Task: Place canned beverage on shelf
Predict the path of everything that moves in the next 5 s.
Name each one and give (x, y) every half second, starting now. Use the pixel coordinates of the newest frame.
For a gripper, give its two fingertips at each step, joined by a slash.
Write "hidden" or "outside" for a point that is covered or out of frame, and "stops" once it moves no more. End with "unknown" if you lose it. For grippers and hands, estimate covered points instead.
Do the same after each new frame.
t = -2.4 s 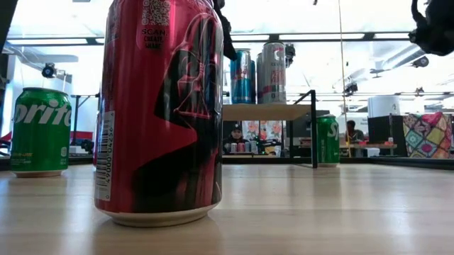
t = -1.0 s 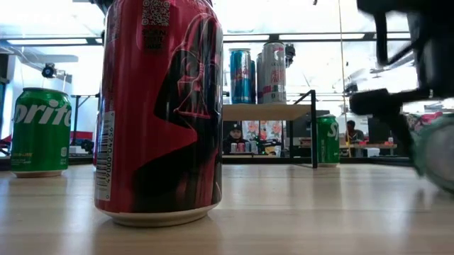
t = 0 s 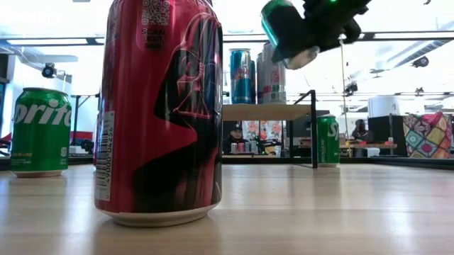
green Sprite can: (289, 33) (279, 21) (268, 8) hidden hidden hidden hidden hidden hidden hidden hidden
robot's left gripper: (216, 14)/outside outside (256, 1)/outside (244, 3)/outside (215, 27)/(218, 19) (217, 70)/(217, 67) (216, 83)/(216, 80) (217, 65)/(220, 60) (208, 29)/(214, 17) (196, 24)/(203, 11) (171, 26)/(182, 10)
robot's right gripper: (277, 61)/(297, 60) (256, 34)/(278, 35) (253, 30)/(275, 30) (245, 40)/(268, 48) (274, 45)/(300, 65) (300, 17)/(325, 40) (330, 15)/(354, 33) (350, 43)/(374, 49) (333, 84)/(347, 91) (326, 113)/(332, 116) (318, 126)/(324, 128)

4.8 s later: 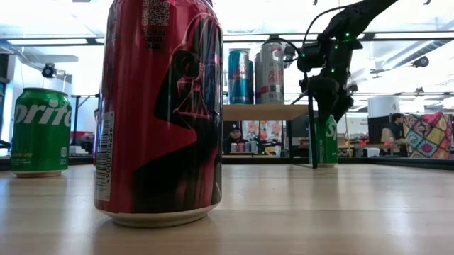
green Sprite can: (324, 141) (345, 140) (366, 138) (370, 138) (373, 138) (369, 142) (358, 147) (345, 151) (331, 153) (321, 152) (299, 87)
robot's left gripper: (180, 25)/(190, 8) (169, 25)/(180, 8) (172, 22)/(182, 3) (181, 15)/outside (193, 21)/outside (190, 17)/outside (188, 18)/outside (205, 24)/(215, 1) (216, 43)/(228, 21) (221, 54)/(236, 31) (230, 39)/(243, 10)
robot's right gripper: (323, 129)/(331, 131) (330, 118)/(337, 118) (375, 113)/(387, 120) (373, 71)/(383, 86) (362, 107)/(372, 110) (366, 126)/(380, 129) (360, 111)/(375, 125) (376, 100)/(367, 116) (361, 131)/(332, 130) (364, 178)/(335, 174) (318, 96)/(310, 112)

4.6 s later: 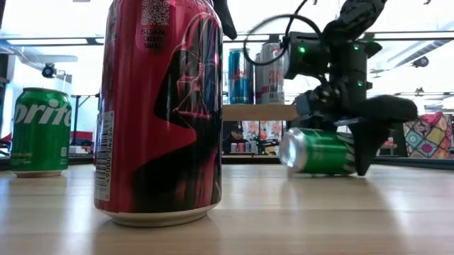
green Sprite can: (319, 152) (294, 71) (274, 40) (261, 20) (262, 16) hidden hidden (257, 6) (218, 32) (214, 33) (211, 34)
robot's left gripper: (222, 55)/(237, 32) (240, 27)/outside (249, 26)/outside (250, 28)/(255, 2) (251, 24)/outside outside outside (239, 6)/outside (185, 23)/(196, 6) (186, 35)/(190, 15) (207, 41)/(208, 18)
robot's right gripper: (357, 173)/(331, 171) (310, 86)/(305, 101) (285, 50)/(281, 70) (273, 29)/(269, 53) (276, 4)/(276, 33) outside outside outside/(274, 9) (220, 25)/(232, 39) (216, 38)/(226, 52) (213, 25)/(220, 44)

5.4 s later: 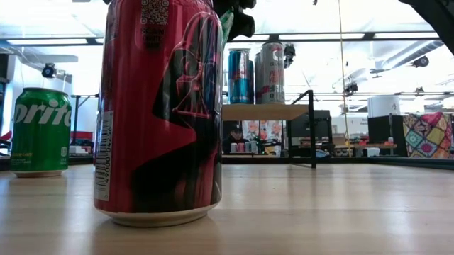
robot's left gripper: (217, 42)/(217, 22) (215, 45)/(217, 28) (208, 52)/(215, 42) (202, 74)/(210, 67) (206, 88)/(216, 81) (206, 93)/(217, 86) (205, 90)/(216, 83) (190, 84)/(201, 75) (182, 94)/(194, 91) (169, 84)/(180, 78) (124, 57)/(128, 39)
robot's right gripper: (217, 25)/(223, 45) (215, 15)/(224, 36) outside/(242, 2) outside outside/(243, 5) outside/(243, 7) outside/(244, 11) (243, 3)/(255, 19) (245, 1)/(257, 18) outside/(265, 8) (259, 3)/(269, 20)

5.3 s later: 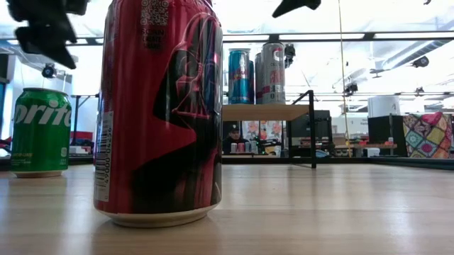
green Sprite can: (41, 132) (41, 132) (41, 132) (49, 133) (67, 132) (72, 132) (77, 130) hidden hidden hidden hidden
robot's left gripper: (83, 59)/(85, 36) (69, 65)/(64, 43) (58, 78)/(44, 60) (56, 102)/(38, 89) (76, 105)/(62, 90) (94, 116)/(80, 105) (100, 119)/(91, 110) (135, 91)/(135, 77) (173, 74)/(177, 65) (191, 68)/(199, 61) (198, 80)/(207, 73)
robot's right gripper: outside/(274, 17) outside/(285, 19) outside/(281, 18) outside/(276, 24) outside/(274, 26) outside/(274, 25) outside/(274, 25) outside/(286, 24) (281, 3)/(293, 29) (291, 6)/(304, 29) (293, 6)/(305, 29)

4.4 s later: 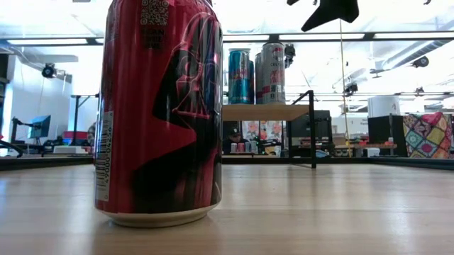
robot's left gripper: (189, 65)/(196, 58) (197, 79)/(206, 72) (200, 79)/(211, 73) (200, 78)/(212, 71) (195, 61)/(208, 55) (190, 45)/(201, 38) (167, 67)/(174, 62) (171, 89)/(180, 86) (182, 86)/(193, 80) (189, 83)/(199, 75) (191, 82)/(201, 73)
robot's right gripper: (291, 6)/(304, 30) (293, 6)/(305, 29) (292, 6)/(305, 29) (292, 7)/(305, 30) (292, 6)/(305, 29) (293, 7)/(306, 30) (293, 7)/(306, 30) (296, 9)/(309, 31) (297, 12)/(310, 32) (299, 14)/(313, 34) (302, 17)/(316, 36)

